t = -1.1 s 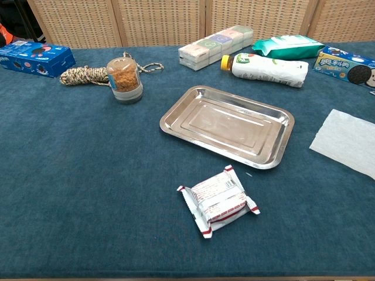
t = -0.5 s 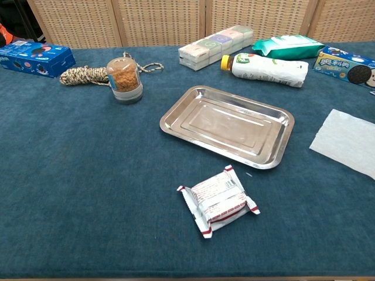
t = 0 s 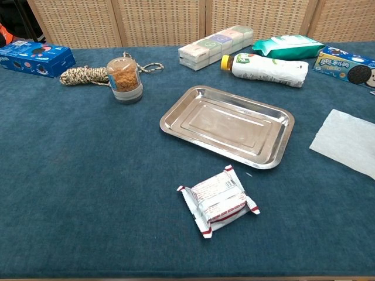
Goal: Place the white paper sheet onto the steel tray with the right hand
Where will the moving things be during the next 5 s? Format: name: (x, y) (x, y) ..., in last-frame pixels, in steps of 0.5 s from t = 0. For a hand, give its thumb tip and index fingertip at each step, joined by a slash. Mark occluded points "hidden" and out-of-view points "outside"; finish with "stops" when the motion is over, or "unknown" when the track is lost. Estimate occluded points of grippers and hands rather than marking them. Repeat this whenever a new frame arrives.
white paper sheet: (366, 146) (365, 145) (364, 144) (364, 142) (365, 142) (358, 125) (316, 68) (262, 41) (232, 40) (232, 68) (233, 99)
right robot hand: outside outside outside outside outside outside (372, 36)/(372, 28) outside outside (247, 46)/(245, 39) (253, 98)/(251, 92)

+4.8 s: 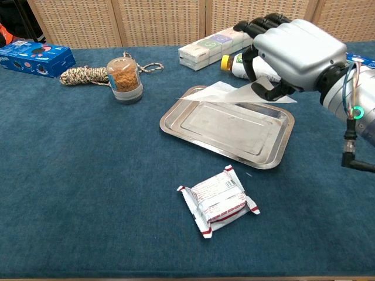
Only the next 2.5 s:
white paper sheet: (237, 94) (226, 109) (233, 115) (233, 120) stops
right robot hand: (255, 86)/(253, 80) (248, 121)/(247, 117) (261, 137)/(260, 132) (258, 147)/(257, 142) (259, 152)/(242, 125) (260, 155)/(233, 114)

